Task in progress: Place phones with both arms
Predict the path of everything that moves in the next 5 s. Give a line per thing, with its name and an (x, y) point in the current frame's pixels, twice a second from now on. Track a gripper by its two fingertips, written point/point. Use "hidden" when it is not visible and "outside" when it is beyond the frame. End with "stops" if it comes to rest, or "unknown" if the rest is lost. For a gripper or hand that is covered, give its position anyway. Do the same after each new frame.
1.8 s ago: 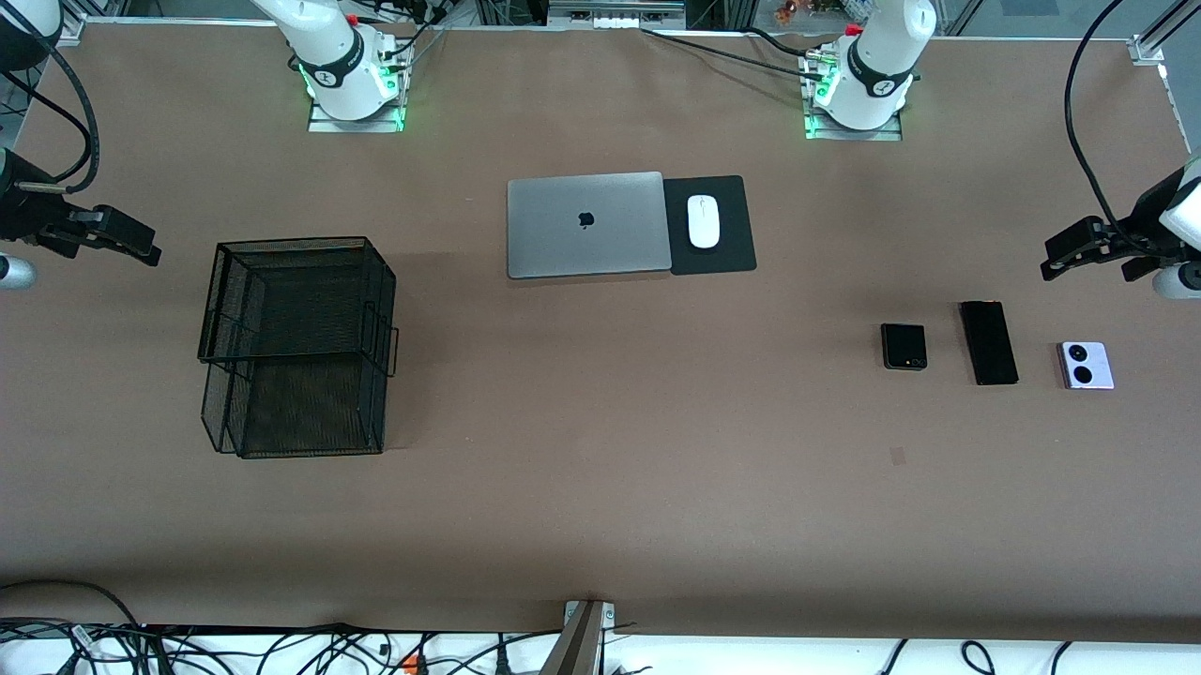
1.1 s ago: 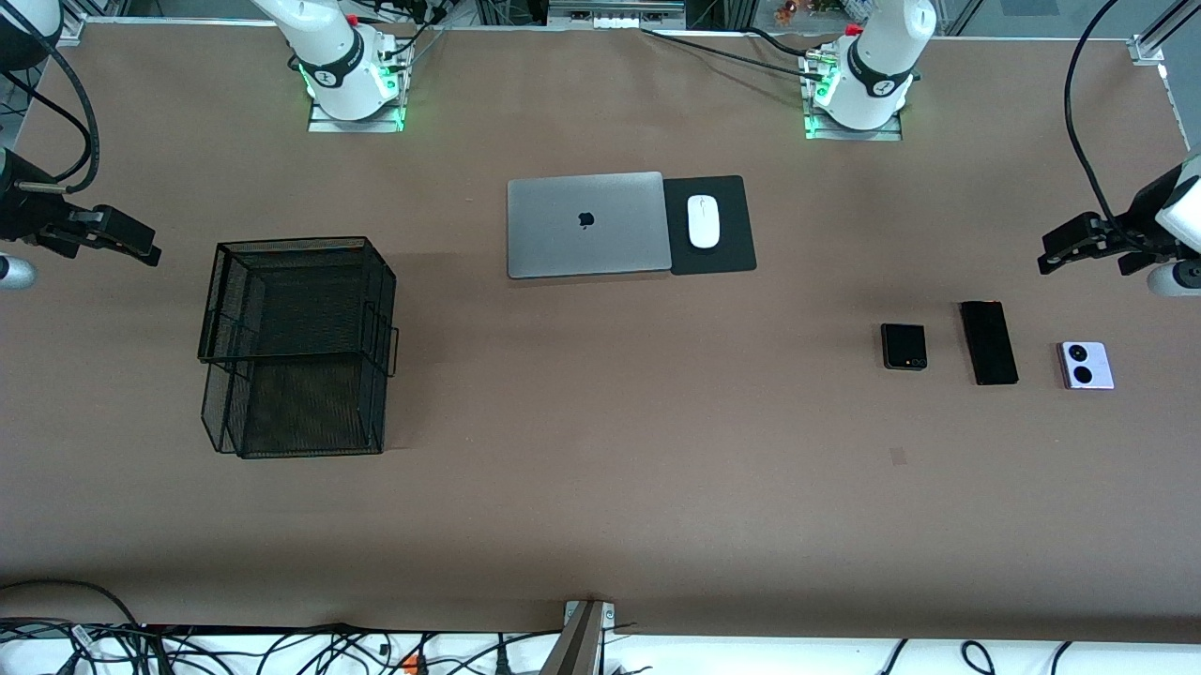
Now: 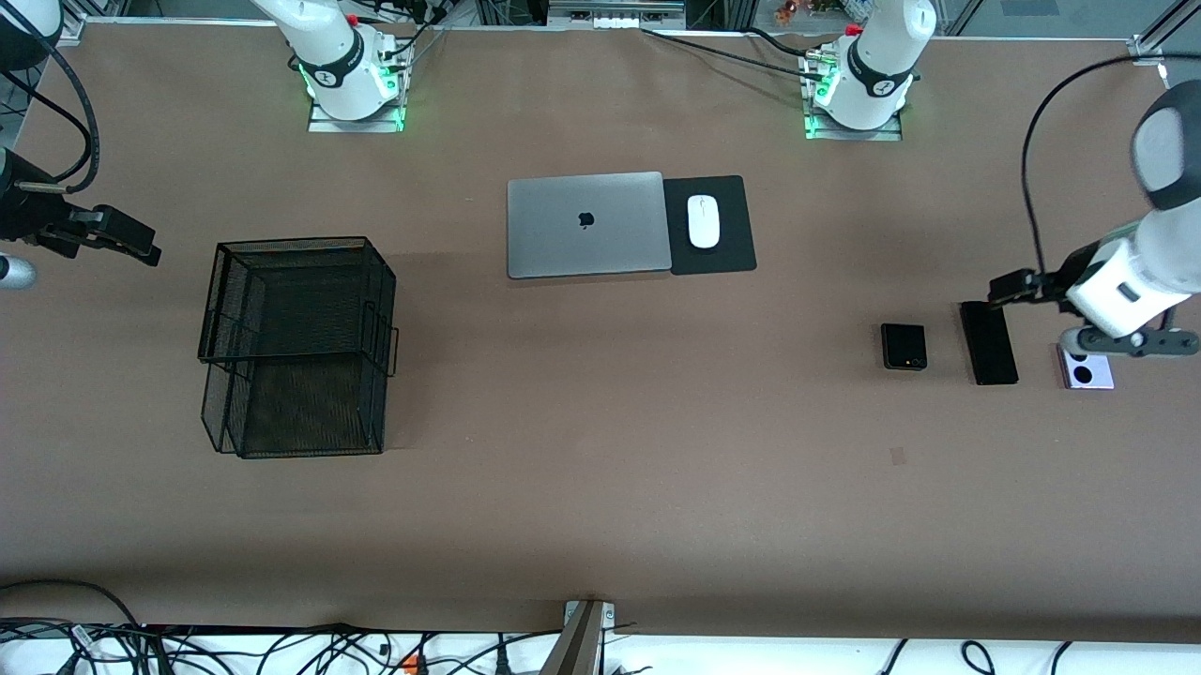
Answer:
small black folded phone: (904, 347) (904, 347) (904, 347) (904, 347) (904, 347) (904, 349) (896, 365) (784, 378) hidden hidden hidden
robot's left gripper: (993, 299)/(1058, 302) (940, 332)/(997, 335) (900, 349)/(950, 352) (888, 347)/(936, 351) (882, 348)/(929, 352) (885, 353)/(924, 357) (880, 366)/(923, 370) (774, 379)/(818, 384) (639, 360)/(680, 365) (603, 363)/(642, 367) (595, 369)/(643, 375)

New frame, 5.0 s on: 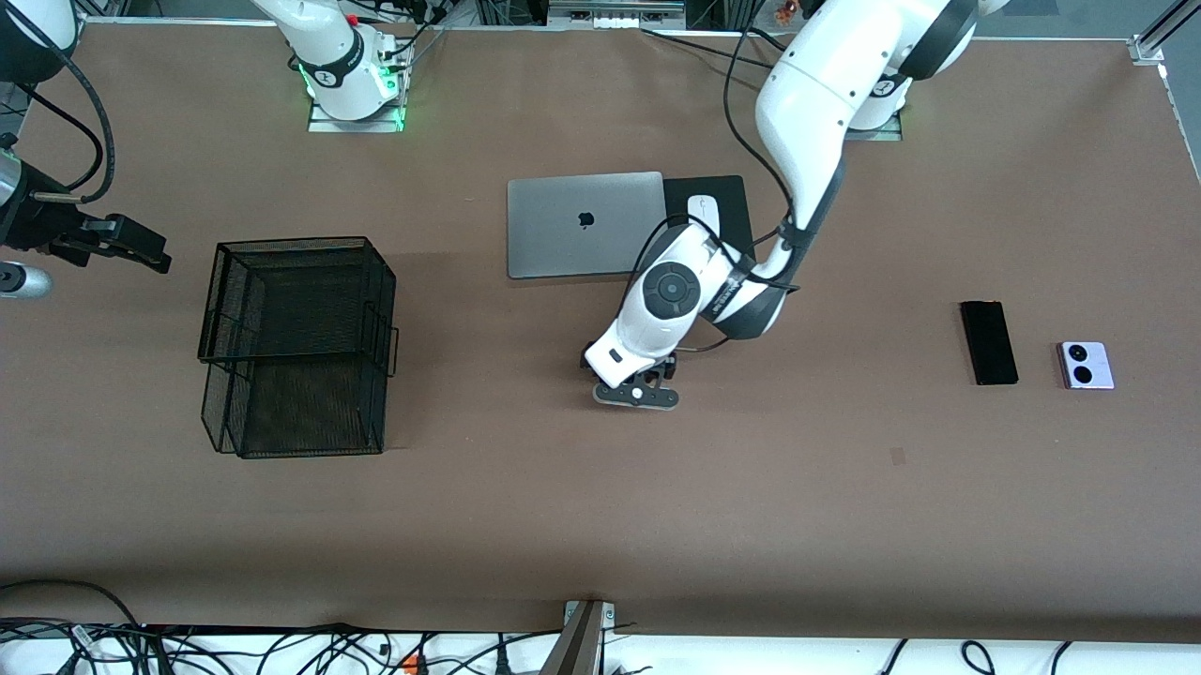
robot's left gripper: (596, 369)/(645, 375) (710, 373)/(768, 372) (876, 379)/(945, 377) (1022, 367)/(1092, 368) (1027, 372)/(1088, 376) (984, 357)/(1038, 363) (971, 343)/(1021, 347) (964, 343)/(1010, 344) stops
robot's right gripper: (90, 260)/(164, 267) (145, 280)/(216, 287) (349, 292)/(414, 304) (526, 286)/(585, 305) (590, 328)/(640, 349) (599, 347)/(647, 365) (598, 357)/(646, 369) (593, 369)/(642, 375) stops

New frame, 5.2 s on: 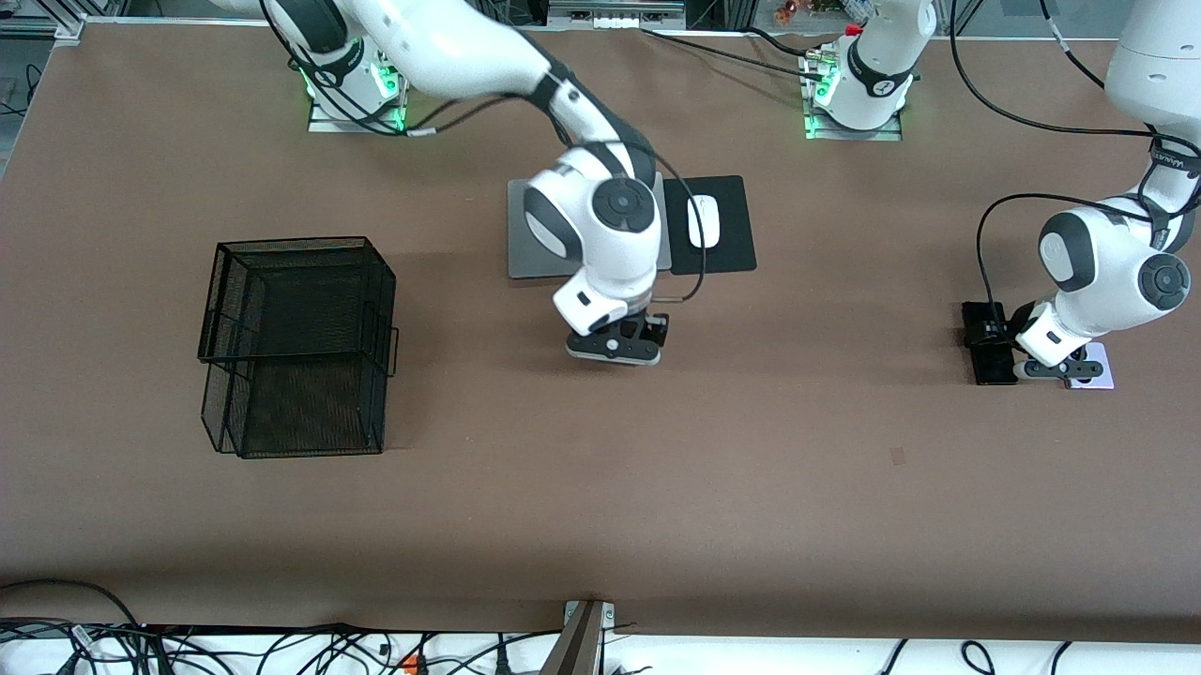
small black folded phone: (623, 341) (480, 316) (302, 296) (235, 288) (242, 294) (244, 302) (246, 308) (246, 308) hidden hidden (246, 308)
long black smartphone: (989, 343) (996, 349) (977, 362) (877, 379) (768, 376) (674, 366) (608, 361) stops
robot's left gripper: (969, 343)/(1006, 343) (974, 349)/(1012, 350) (969, 356)/(1010, 361) (854, 375)/(897, 384) (707, 370)/(750, 377) (615, 368)/(654, 376) (587, 357)/(626, 360) (591, 356)/(639, 357) (721, 360)/(776, 363) (898, 375)/(955, 369) (1007, 375)/(1069, 370)
robot's right gripper: (595, 348)/(638, 354) (462, 327)/(516, 330) (260, 312)/(314, 307) (203, 307)/(251, 303) (223, 307)/(267, 303) (221, 317)/(265, 314) (177, 318)/(237, 314) (190, 315)/(253, 313) (286, 317)/(347, 324) (439, 321)/(496, 338) (554, 324)/(609, 339)

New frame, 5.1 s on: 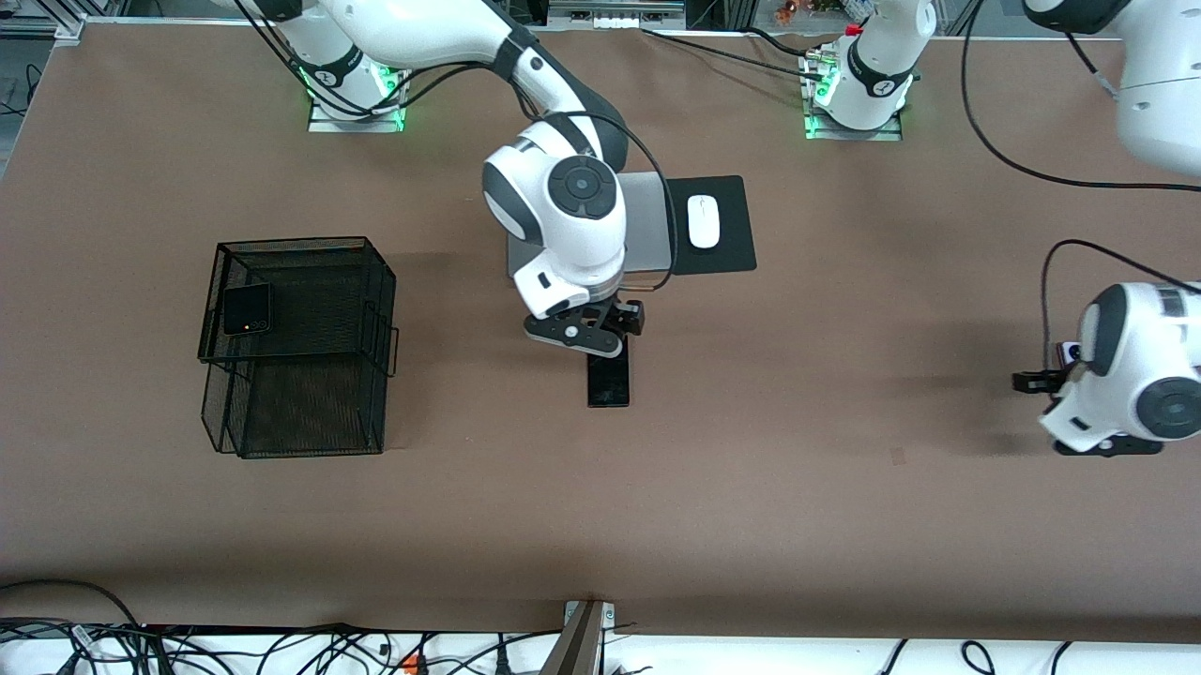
long black smartphone: (608, 364) (608, 364) (608, 364) (608, 364) (608, 364) (606, 364) (604, 357) (537, 347) (442, 328) (367, 299) (312, 280)
lilac folded phone: (1085, 366) (1085, 366) (1085, 366) (1085, 366) (1085, 366) (1085, 366) (1085, 366) (1051, 367) (947, 367) (803, 367) (687, 366)
robot's left gripper: (1028, 377)/(1091, 373) (1108, 367)/(1171, 372) (1075, 364)/(1127, 369) (1062, 361)/(1111, 365) (1057, 365)/(1104, 369) (1061, 365)/(1103, 371) (1058, 363)/(1100, 372) (1039, 360)/(1085, 372) (922, 372)/(970, 373) (774, 374)/(820, 372) (653, 367)/(697, 362)
robot's right gripper: (564, 324)/(618, 338) (578, 344)/(629, 355) (589, 354)/(638, 359) (579, 363)/(628, 365) (579, 366)/(627, 367) (587, 368)/(626, 369) (586, 363)/(626, 366) (537, 333)/(585, 337) (377, 324)/(429, 322) (271, 283)/(320, 280) (288, 279)/(333, 275)

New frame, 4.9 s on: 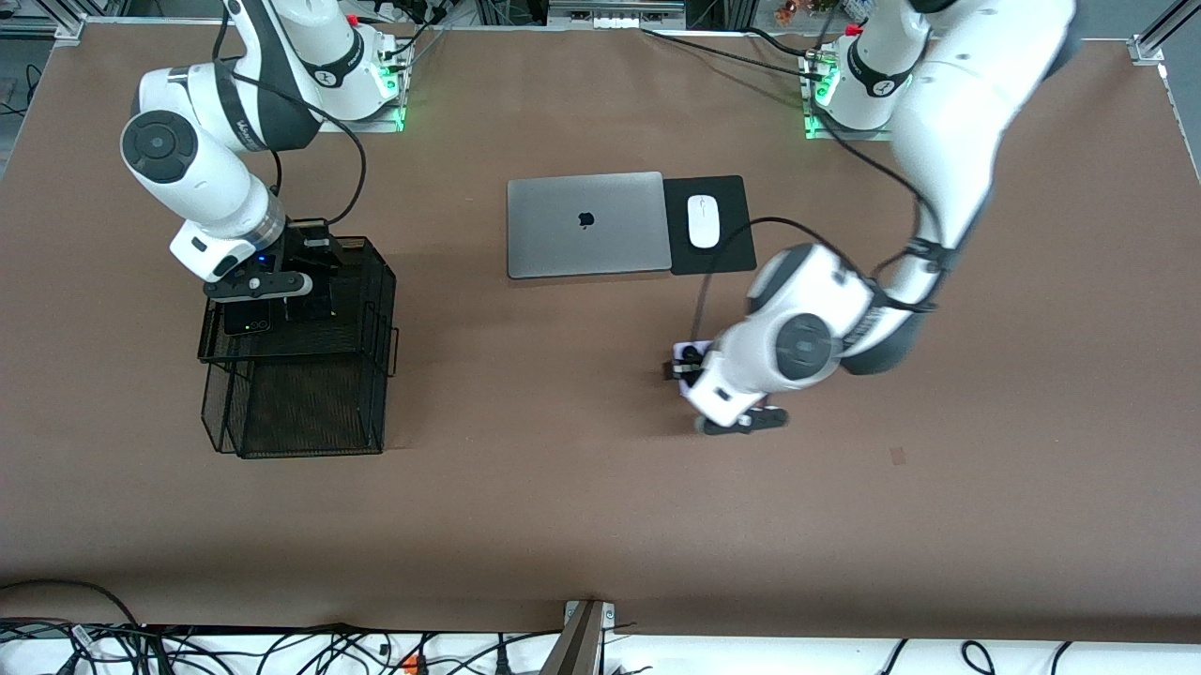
lilac folded phone: (696, 367) (661, 361) (626, 355) (612, 352) stops
robot's left gripper: (680, 371)/(725, 367) (604, 367)/(646, 360) (580, 351)/(622, 346) (587, 351)/(630, 351) (606, 353)/(655, 352) (731, 366)/(790, 354) (902, 373)/(972, 369) (1023, 327)/(1101, 330) (1085, 246)/(1163, 242) (1042, 241)/(1117, 240) (1047, 241)/(1124, 238)
robot's right gripper: (283, 276)/(329, 272) (294, 293)/(339, 289) (292, 300)/(343, 297) (268, 300)/(327, 298) (246, 301)/(309, 298) (313, 317)/(375, 321) (475, 329)/(530, 345) (579, 329)/(631, 345) (589, 341)/(640, 349) (589, 361)/(639, 361) (586, 365)/(636, 362)

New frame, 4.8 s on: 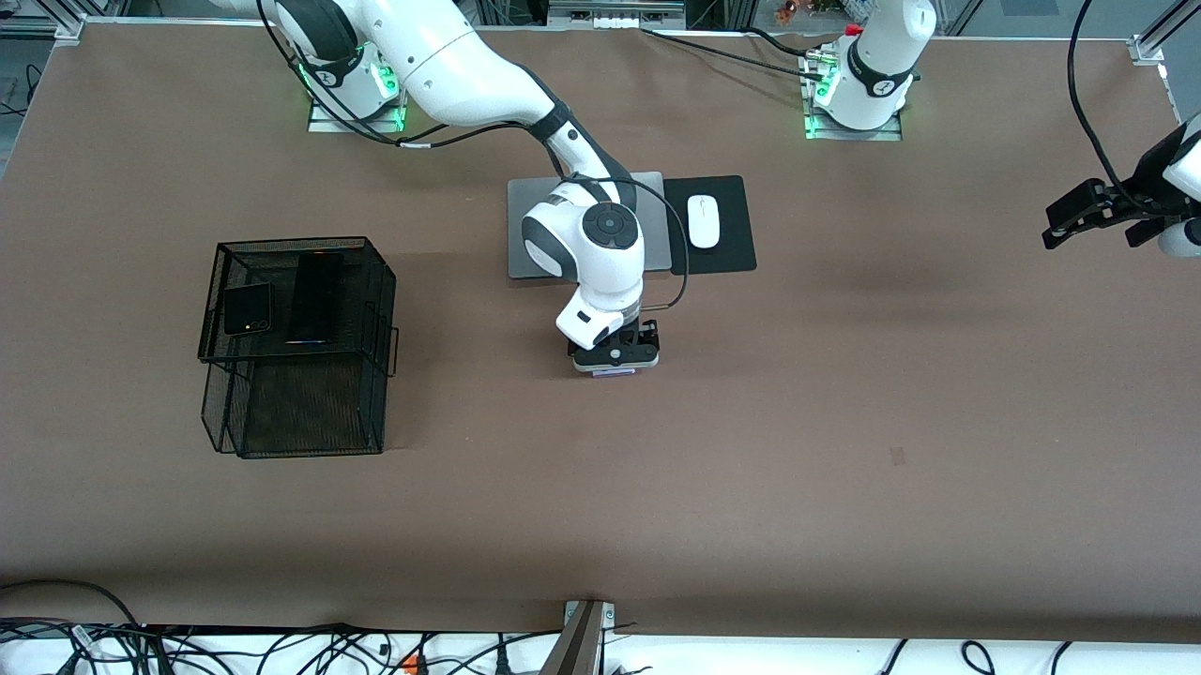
lilac folded phone: (612, 352) hidden hidden hidden hidden hidden (529, 330) (381, 345) (276, 382) (275, 401) (297, 411)
robot's right gripper: (587, 364)/(637, 361) (583, 369)/(632, 367) (583, 371)/(632, 368) (583, 371)/(631, 369) (587, 372)/(630, 370) (582, 363)/(627, 364) (537, 345)/(590, 347) (347, 369)/(405, 359) (221, 413)/(279, 397) (254, 436)/(304, 424) (275, 435)/(322, 425)

